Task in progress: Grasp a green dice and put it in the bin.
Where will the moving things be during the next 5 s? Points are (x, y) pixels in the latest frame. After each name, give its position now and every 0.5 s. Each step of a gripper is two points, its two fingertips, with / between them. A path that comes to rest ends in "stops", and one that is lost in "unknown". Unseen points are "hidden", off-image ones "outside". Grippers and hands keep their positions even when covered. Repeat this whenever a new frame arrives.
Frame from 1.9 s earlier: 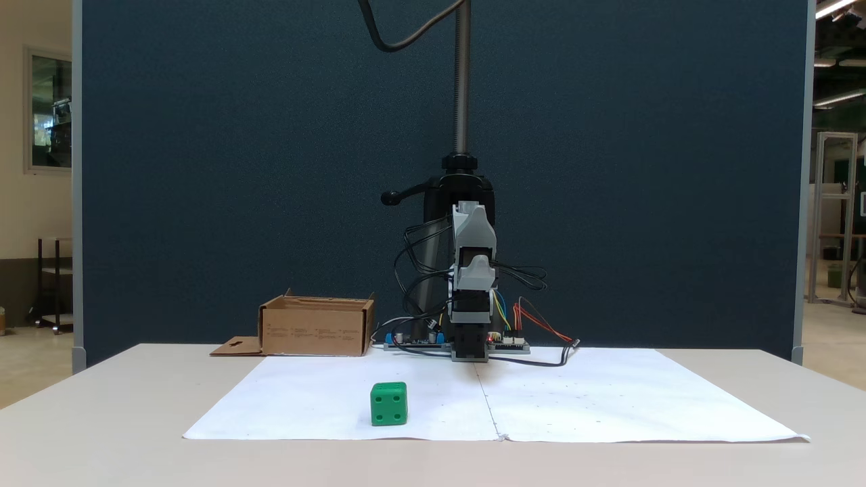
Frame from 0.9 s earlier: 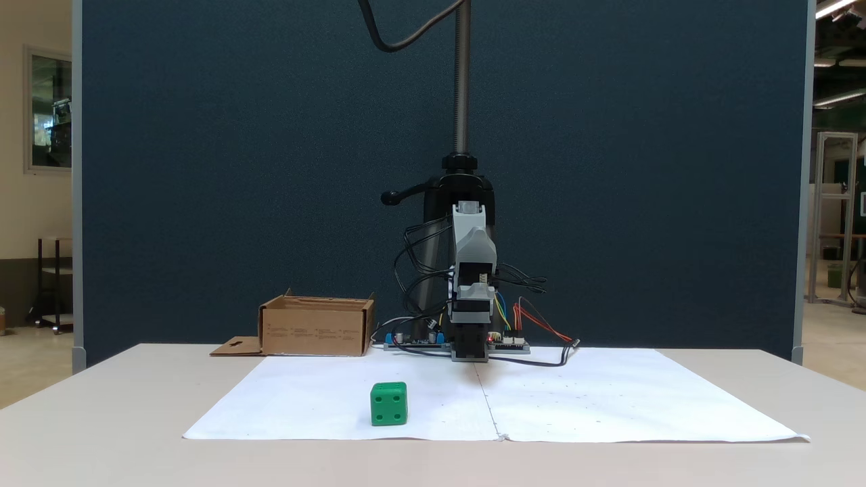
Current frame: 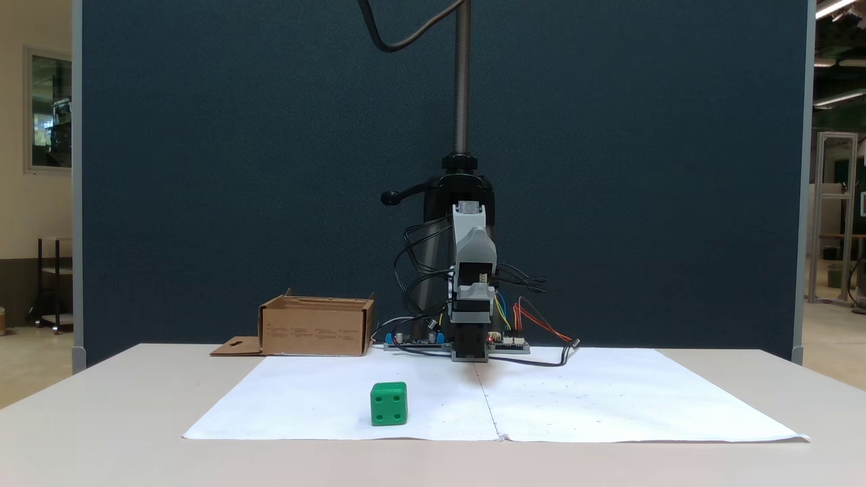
gripper: (479, 231)/(479, 285) (479, 231)/(479, 285) (479, 231)/(479, 285) (479, 237)/(479, 292) (475, 203)/(475, 260) (467, 192)/(468, 242) (460, 226)/(462, 256) (441, 248)/(448, 269) (417, 266)/(424, 283) (405, 281)/(408, 295) (405, 290)/(409, 303)

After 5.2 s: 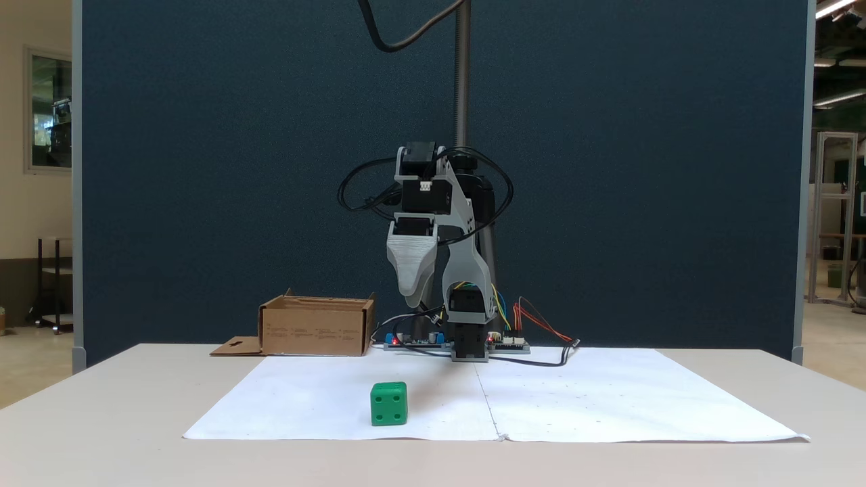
gripper: (407, 294)/(413, 306) (399, 306)/(410, 317) (395, 319)/(407, 330) (390, 348)/(403, 349) (387, 364)/(402, 362) (386, 379)/(399, 374) (386, 393)/(398, 386) (388, 406)/(398, 396) (387, 412)/(397, 400) (386, 416)/(396, 404) (384, 421)/(395, 407)

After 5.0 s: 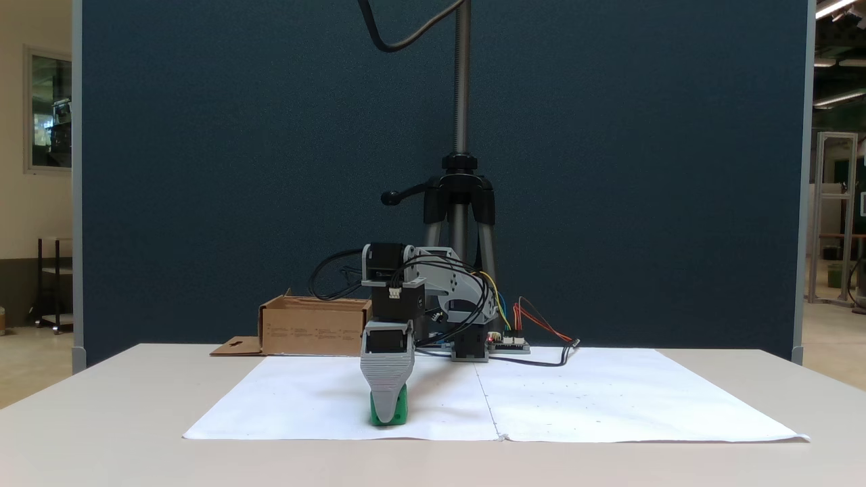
green dice: (388, 403) (388, 403) (388, 403) (388, 403) (388, 403) (388, 403) (391, 393) (406, 345) (421, 296) (376, 272) (337, 264)
gripper: (384, 421)/(395, 407) (389, 424)/(397, 409) (391, 428)/(398, 411) (385, 429)/(395, 411) (383, 428)/(393, 412) (382, 428)/(392, 412) (383, 417)/(394, 403) (399, 365)/(409, 356) (415, 313)/(423, 308) (360, 285)/(384, 284) (314, 273)/(348, 274)

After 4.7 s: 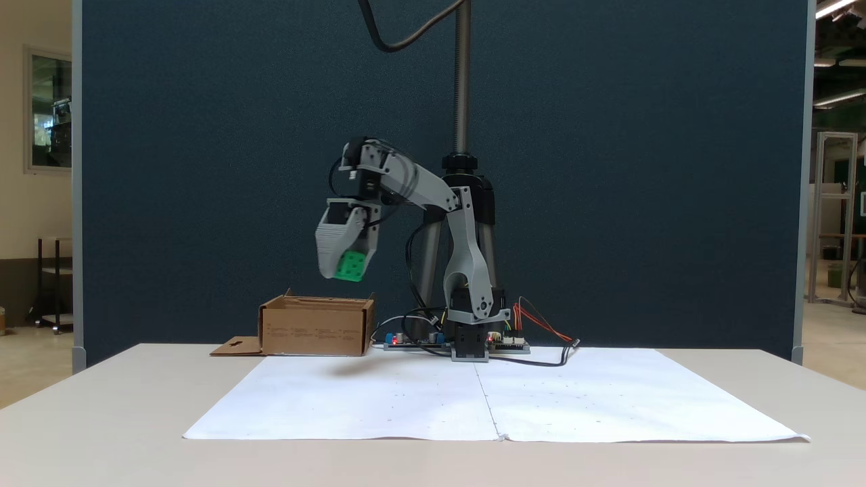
green dice: (350, 265) (327, 262) (325, 273) (323, 280) hidden hidden hidden hidden hidden hidden hidden
gripper: (327, 276)/(360, 276) (306, 271)/(340, 273) (305, 282)/(339, 283) (303, 289)/(339, 289) (298, 292)/(340, 292) (293, 295)/(340, 296) (305, 254)/(350, 272) (342, 210)/(380, 250) (434, 191)/(445, 244) (473, 153)/(476, 210) (478, 251)/(478, 277)

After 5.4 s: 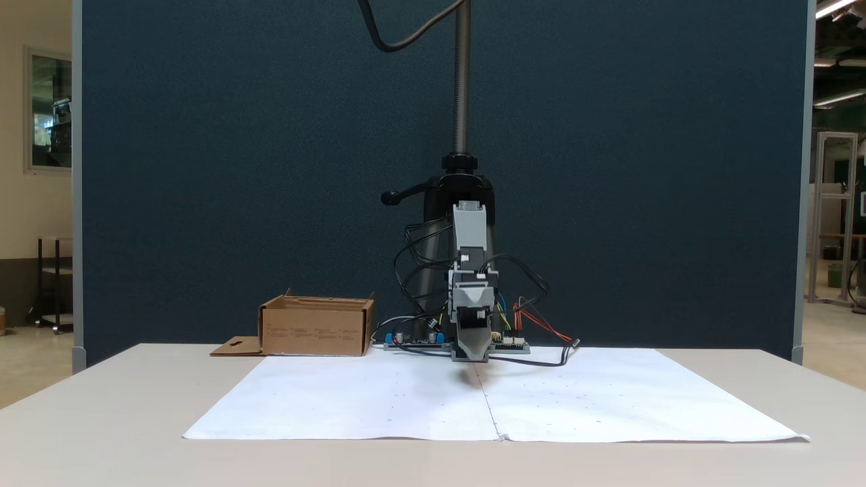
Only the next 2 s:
gripper: (476, 357)/(475, 353) (475, 279)/(475, 318) (477, 222)/(477, 274) (478, 204)/(479, 253) (478, 204)/(479, 253)

